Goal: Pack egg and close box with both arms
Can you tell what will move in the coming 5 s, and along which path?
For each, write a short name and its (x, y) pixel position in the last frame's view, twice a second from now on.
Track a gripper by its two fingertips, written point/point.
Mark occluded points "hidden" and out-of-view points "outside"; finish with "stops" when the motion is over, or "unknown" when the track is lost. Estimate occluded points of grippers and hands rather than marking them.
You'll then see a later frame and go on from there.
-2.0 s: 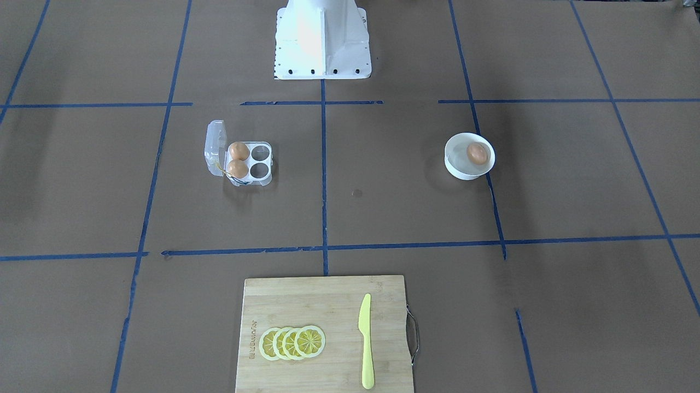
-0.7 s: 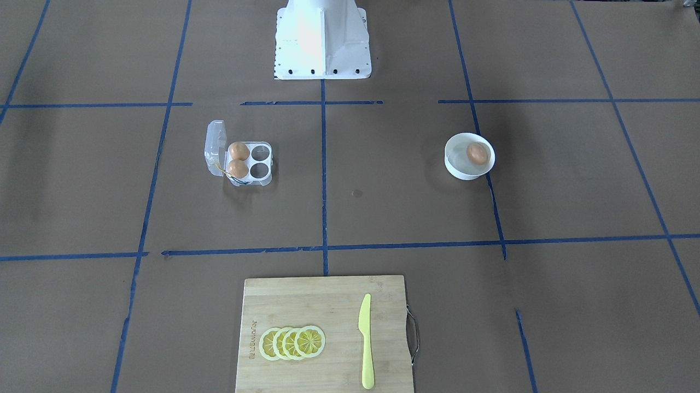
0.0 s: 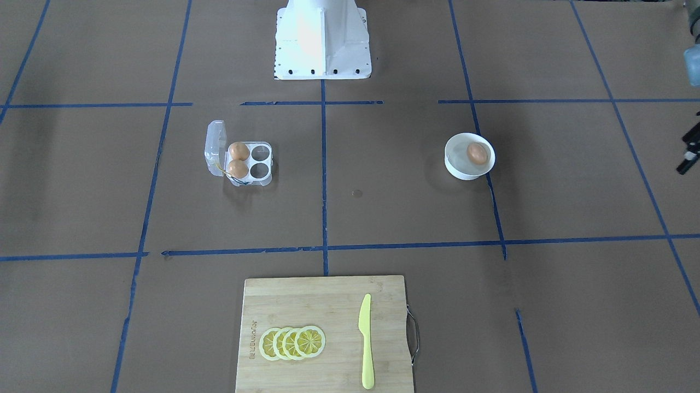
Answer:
brown egg: (477, 153) (477, 153) (477, 153) (477, 153) (476, 153) (474, 152) (471, 151) (467, 149) stops
robot's left gripper: outside/(678, 175) (586, 189)/(548, 175) (513, 156)/(487, 156) (494, 155)/(469, 156) (485, 157)/(460, 159) (486, 154)/(460, 156) (483, 152)/(458, 154) (476, 150)/(451, 152) (474, 152)/(448, 154) (474, 154)/(449, 155) (469, 155)/(452, 156)

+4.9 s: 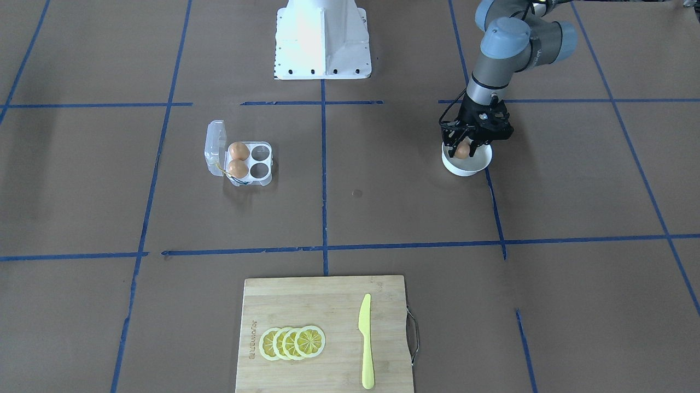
brown egg: (463, 150) (460, 156) (458, 163) (406, 169) (346, 155) (304, 151) (269, 151) (248, 150) (248, 147) (251, 147) (256, 149)
robot's left gripper: (470, 155)/(450, 155) (478, 160)/(460, 159) (478, 174)/(458, 169) (413, 183)/(392, 172) (352, 174)/(335, 158) (290, 165)/(277, 149) (254, 163)/(244, 148) (249, 162)/(239, 147) (250, 159)/(240, 144) (251, 159)/(238, 140) (254, 161)/(235, 132)

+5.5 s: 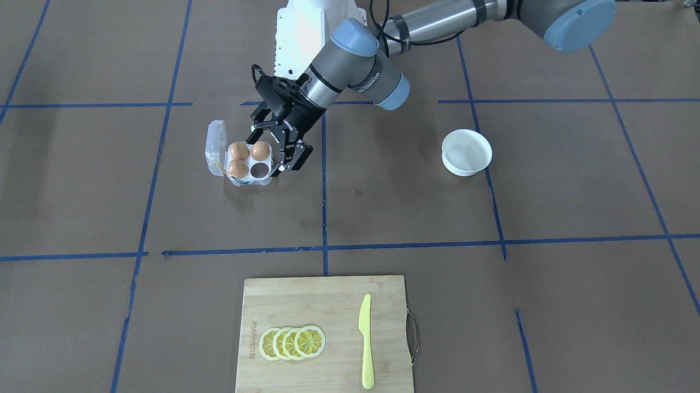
robot's left gripper: (272, 176)/(251, 145) (380, 203)/(350, 176) (547, 233)/(499, 210) outside/(684, 212) outside outside stops
robot's right gripper: outside outside outside outside outside (58, 149)/(54, 150) (139, 136)/(134, 137) (207, 133)/(205, 133) (242, 134)/(240, 134) (211, 154)/(209, 154) (118, 175)/(114, 175)

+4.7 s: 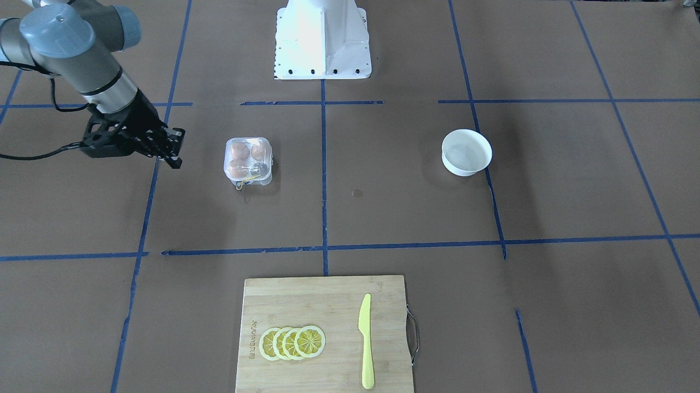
robot's right gripper: (177, 166)/(175, 166) (45, 179)/(39, 180) outside outside outside stops

